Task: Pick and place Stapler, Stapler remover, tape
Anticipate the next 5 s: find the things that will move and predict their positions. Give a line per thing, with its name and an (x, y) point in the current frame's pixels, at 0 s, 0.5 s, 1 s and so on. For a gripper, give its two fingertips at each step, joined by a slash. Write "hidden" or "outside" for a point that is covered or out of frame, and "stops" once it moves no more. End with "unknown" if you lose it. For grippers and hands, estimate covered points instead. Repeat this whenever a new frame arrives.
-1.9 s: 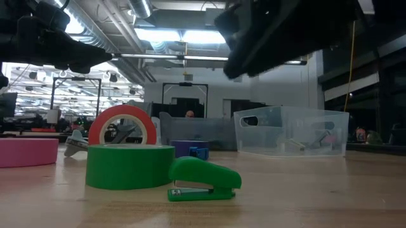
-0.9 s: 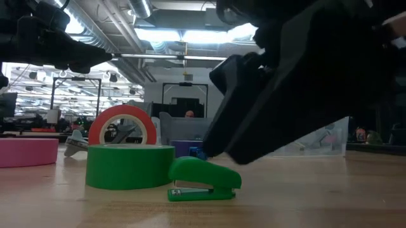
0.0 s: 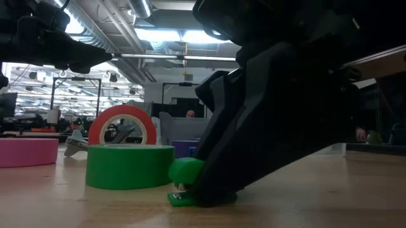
green stapler: (203, 182) (193, 149) (195, 124) (175, 106) (176, 102) (182, 102) (186, 102) (190, 115) (203, 143) stops
robot's right gripper: (189, 178)/(181, 173) (181, 145)/(176, 142) (188, 123)/(184, 121) (165, 102)/(164, 102) (150, 72)/(151, 73) (176, 96)/(179, 97) (179, 99)/(182, 99) (182, 102)/(186, 102) (178, 101)/(187, 102) (174, 99)/(181, 100) (189, 104)/(185, 102)

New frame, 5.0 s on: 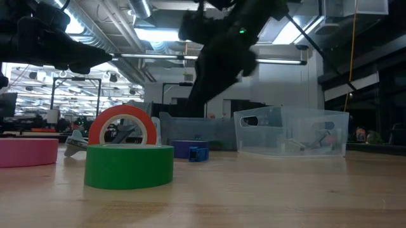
blue staple remover: (199, 154) (199, 154) (199, 154) (198, 154) (195, 154) (194, 148) (198, 120) (200, 95) (197, 88) (204, 101) (207, 131)
robot's right gripper: (189, 104)/(185, 102) (216, 107)/(184, 95) (202, 144)/(171, 129) (199, 148)/(180, 139) (197, 158)/(181, 152) (193, 157)/(187, 155) (202, 126)/(197, 125) (198, 88)/(194, 88) (194, 89)/(194, 88) (201, 95)/(202, 96) (201, 95)/(203, 96)

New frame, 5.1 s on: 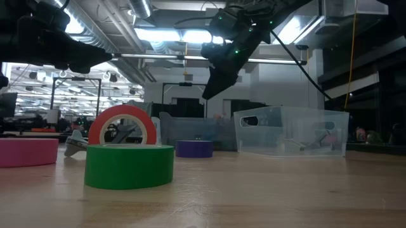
robot's right gripper: (200, 95)/(203, 96) (195, 90)/(199, 94) (171, 74)/(171, 76) (143, 100)/(148, 103) (135, 104)/(139, 107) (135, 104)/(131, 102) (148, 117)/(133, 104) (139, 110)/(125, 93) (131, 124)/(119, 103) (134, 123)/(128, 113) (131, 128)/(126, 119)

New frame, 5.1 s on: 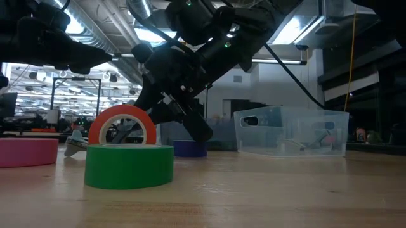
red tape roll: (122, 137) (122, 137) (122, 137) (122, 137) (122, 137) (122, 137) (121, 136) (120, 134) (119, 132) (129, 74) (159, 45)
purple tape roll: (190, 148) (204, 139) (245, 145) (265, 152) stops
grey plastic tool: (101, 141) (83, 142) (72, 144) stops
robot's right gripper: (131, 128)/(126, 120) (135, 132)/(132, 125) (121, 119)/(122, 116) (108, 109)/(109, 109) (96, 96)/(100, 100) (110, 52)/(109, 66) (122, 92)/(121, 100) (130, 109)/(128, 115) (126, 107)/(125, 110) (137, 58)/(135, 63) (164, 35)/(164, 39)

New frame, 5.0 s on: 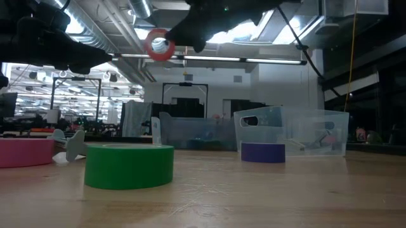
red tape roll: (159, 45) (184, 67) (191, 86) (199, 106) (203, 124) (202, 138) stops
robot's right gripper: (164, 35)/(164, 39) (185, 60)/(187, 62) (192, 94)/(194, 96) (196, 105)/(200, 106) (200, 109)/(207, 110) (198, 108)/(205, 110) (183, 94)/(189, 96) (164, 69)/(166, 74) (179, 61)/(170, 69) (214, 52)/(194, 65) (289, 50)/(254, 69)

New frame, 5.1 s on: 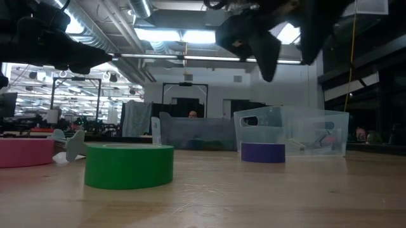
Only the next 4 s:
purple tape roll: (263, 153) (263, 153) (263, 153) (265, 151) (261, 150) (238, 126) (195, 81) (173, 67) (169, 67)
robot's right gripper: (302, 57)/(265, 74) (289, 106)/(263, 107) (272, 140)/(257, 132) (273, 151)/(264, 146) (271, 149)/(266, 147) (247, 123)/(243, 122) (202, 73)/(198, 73) (169, 55)/(168, 56) (164, 60)/(164, 60)

